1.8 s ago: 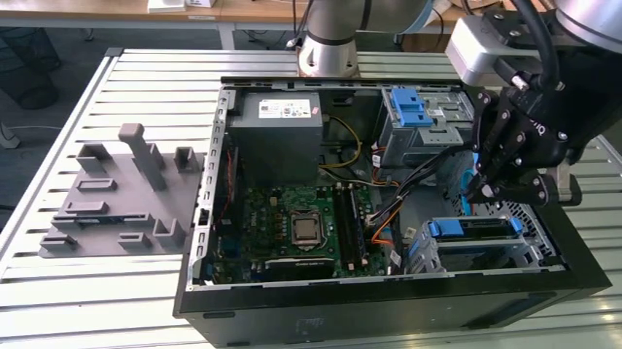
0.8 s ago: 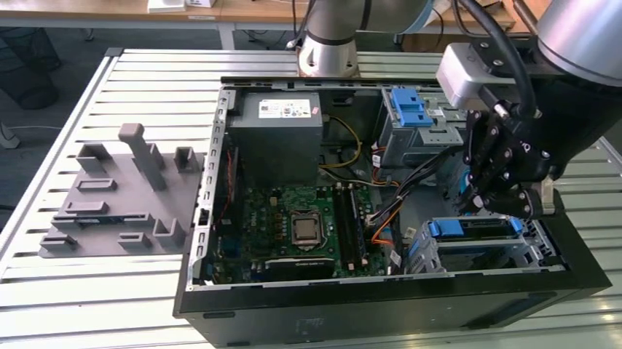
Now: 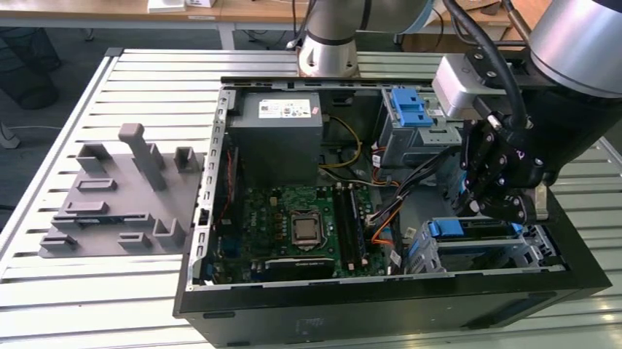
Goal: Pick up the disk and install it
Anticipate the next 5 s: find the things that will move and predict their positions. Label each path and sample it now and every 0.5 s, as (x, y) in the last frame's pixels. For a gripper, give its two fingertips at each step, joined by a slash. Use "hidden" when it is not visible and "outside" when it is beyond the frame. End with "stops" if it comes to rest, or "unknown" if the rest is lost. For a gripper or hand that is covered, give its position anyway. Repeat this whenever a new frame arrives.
gripper: (463, 212)/(463, 212) (463, 212)/(463, 213) (463, 212)/(463, 213) (466, 212)/(466, 213) (484, 212)/(484, 213) (491, 210)/(491, 211) (492, 206)/(492, 206) (492, 200)/(492, 200) (494, 195)/(494, 196) stops

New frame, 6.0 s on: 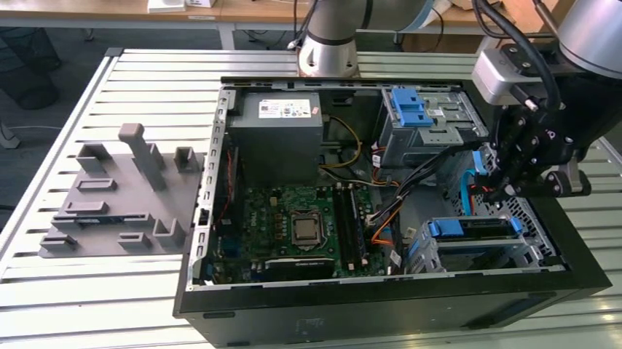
gripper: (493, 188)/(499, 198) (494, 189)/(500, 199) (494, 189)/(499, 199) (492, 190)/(497, 201) (491, 191)/(497, 201) (493, 194)/(495, 198) (491, 195)/(494, 199) (488, 196)/(490, 200) (491, 201)/(493, 205) (493, 206)/(495, 211) (494, 206)/(496, 211)

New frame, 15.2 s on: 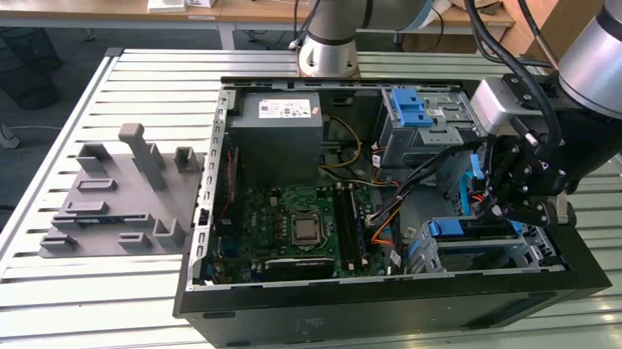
gripper: (484, 216)/(485, 216) (487, 213)/(487, 214) (488, 211)/(488, 211) (483, 209)/(483, 210) (485, 204)/(485, 204) (491, 194)/(491, 195) (492, 188)/(492, 188) (486, 181)/(486, 182) (484, 177)/(484, 177) (482, 175)/(483, 178) (479, 172)/(482, 179)

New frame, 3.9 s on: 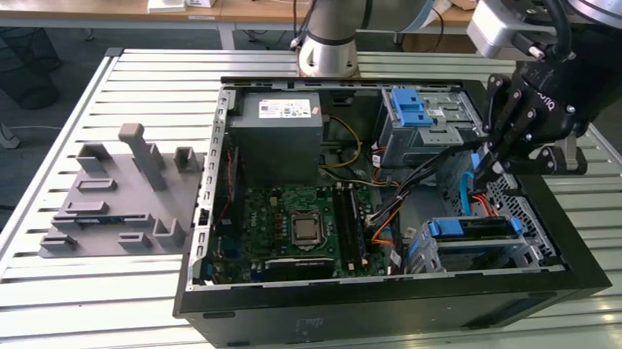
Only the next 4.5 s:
gripper: (484, 177)/(484, 178) (483, 176)/(483, 177) (480, 173)/(483, 179) (477, 170)/(482, 181) (476, 174)/(481, 185) (477, 178)/(482, 189) (479, 185)/(481, 189) (478, 184)/(480, 189) (479, 184)/(481, 188) (479, 189)/(481, 193)

